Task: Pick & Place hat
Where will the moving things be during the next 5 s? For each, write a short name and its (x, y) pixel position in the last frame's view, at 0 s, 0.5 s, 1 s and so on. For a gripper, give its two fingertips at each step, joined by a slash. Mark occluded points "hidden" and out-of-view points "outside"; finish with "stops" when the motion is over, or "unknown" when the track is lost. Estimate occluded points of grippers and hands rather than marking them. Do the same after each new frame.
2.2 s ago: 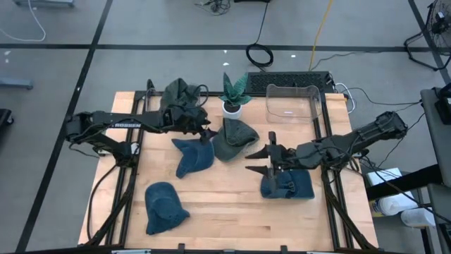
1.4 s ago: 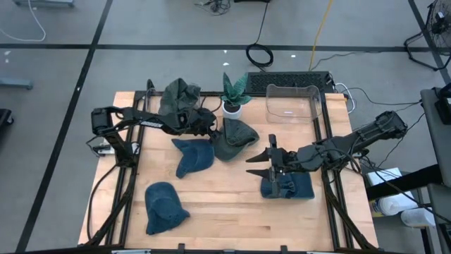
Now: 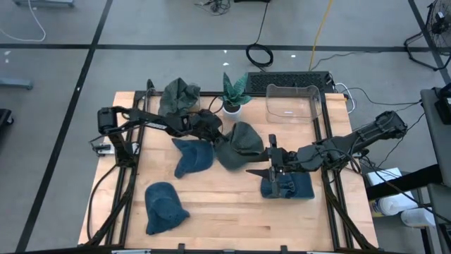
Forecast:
dark green cap: (239, 145) (240, 143) (230, 135) (214, 122) (195, 106) (180, 93) (179, 90) (172, 90) (165, 89) (163, 87) (160, 85)
robot's left gripper: (228, 139)/(228, 139) (228, 138)/(228, 138) (215, 131)/(216, 131) (195, 115)/(195, 115) (175, 102)/(175, 102) (166, 101)/(167, 101) (167, 93)/(167, 94) (153, 83)/(153, 83) (152, 95)/(152, 96) stops

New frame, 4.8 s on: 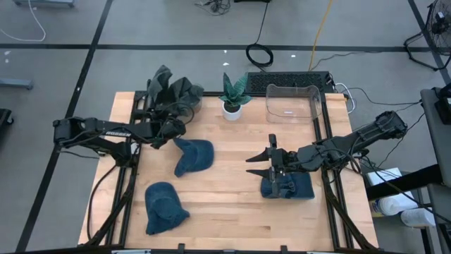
robot's left gripper: (154, 98)/(154, 98) (151, 96)/(152, 96) (153, 96)/(154, 96) (160, 101)/(163, 101) (158, 101)/(168, 101) (165, 106)/(178, 110) (170, 105)/(179, 110) (163, 86)/(173, 91) (141, 70)/(150, 73) (128, 65)/(136, 67) (135, 71)/(145, 72)

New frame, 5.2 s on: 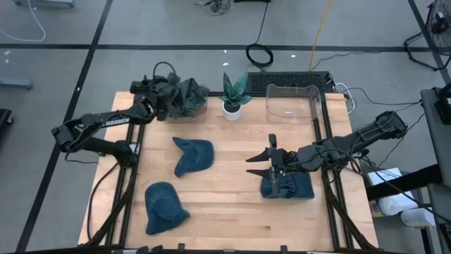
robot's left gripper: (145, 75)/(154, 76) (154, 79)/(163, 81) (182, 88)/(190, 94) (205, 122)/(207, 130) (206, 145)/(205, 153) (199, 162)/(195, 170) (184, 164)/(177, 174) (174, 157)/(172, 167) (158, 154)/(162, 161) (157, 162)/(160, 169) (158, 165)/(160, 174)
robot's right gripper: (246, 170)/(246, 161) (246, 170)/(246, 161) (246, 170)/(246, 161) (246, 170)/(246, 161) (246, 170)/(246, 161) (246, 172)/(246, 164) (247, 181)/(245, 166) (249, 186)/(244, 165) (251, 190)/(245, 170) (254, 197)/(246, 177) (254, 198)/(245, 177)

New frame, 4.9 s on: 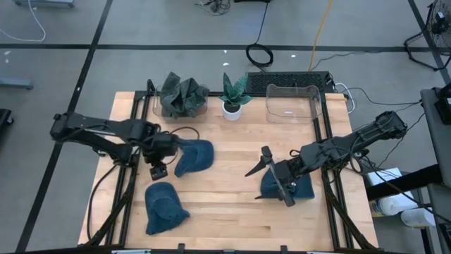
blue cap: (164, 208) (164, 208) (164, 208) (165, 209) (166, 212) (168, 214) (171, 217) stops
robot's left gripper: (158, 166)/(160, 174) (153, 169)/(156, 176) (154, 174)/(158, 180) (154, 184)/(158, 188) (158, 187)/(161, 191) (159, 188)/(162, 192) (160, 192)/(161, 193) (160, 194)/(160, 195) (153, 189)/(158, 193) (155, 192)/(162, 199) (154, 203)/(157, 205)

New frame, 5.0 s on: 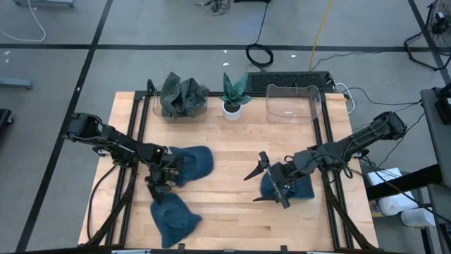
blue cap: (173, 219) (175, 220) (174, 217) (182, 206) (200, 174) (207, 143) (215, 132) (220, 134) (219, 139) (220, 139) (234, 143)
robot's left gripper: (154, 203)/(157, 205) (157, 205)/(157, 205) (152, 205)/(152, 205) (155, 199)/(155, 199) (178, 180)/(178, 180) (186, 153)/(186, 153) (194, 137)/(194, 137) (196, 133)/(196, 133) (193, 138)/(193, 138) (191, 135)/(191, 136) (190, 134)/(193, 140)
robot's right gripper: (252, 200)/(244, 181) (252, 200)/(244, 180) (252, 199)/(244, 180) (247, 190)/(242, 170) (242, 169)/(244, 150) (244, 142)/(249, 130) (242, 142)/(242, 135) (237, 137)/(238, 135) (237, 139)/(238, 138) (237, 142)/(237, 142) (243, 135)/(242, 135)

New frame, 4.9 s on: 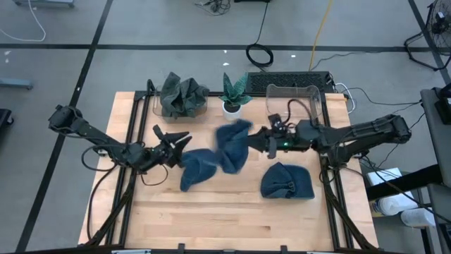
blue cap: (231, 147) (245, 128) (258, 110) (271, 98) (285, 92) (297, 93) (306, 94) (312, 95) (309, 97) (299, 100) (296, 101)
robot's left gripper: (189, 133)/(192, 137) (191, 139)/(194, 147) (191, 147)/(194, 155) (190, 149)/(194, 160) (190, 148)/(194, 160) (190, 148)/(194, 163) (190, 147)/(195, 164) (190, 147)/(195, 165) (190, 151)/(194, 167) (189, 153)/(193, 170) (189, 153)/(193, 170)
robot's right gripper: (239, 139)/(239, 138) (260, 115)/(260, 114) (266, 101)/(266, 100) (277, 89)/(278, 88) (288, 83)/(290, 82) (299, 81)/(300, 80) (307, 85)/(309, 84) (314, 83)/(316, 82) (312, 86)/(313, 85) (298, 90)/(299, 89) (283, 93)/(284, 92)

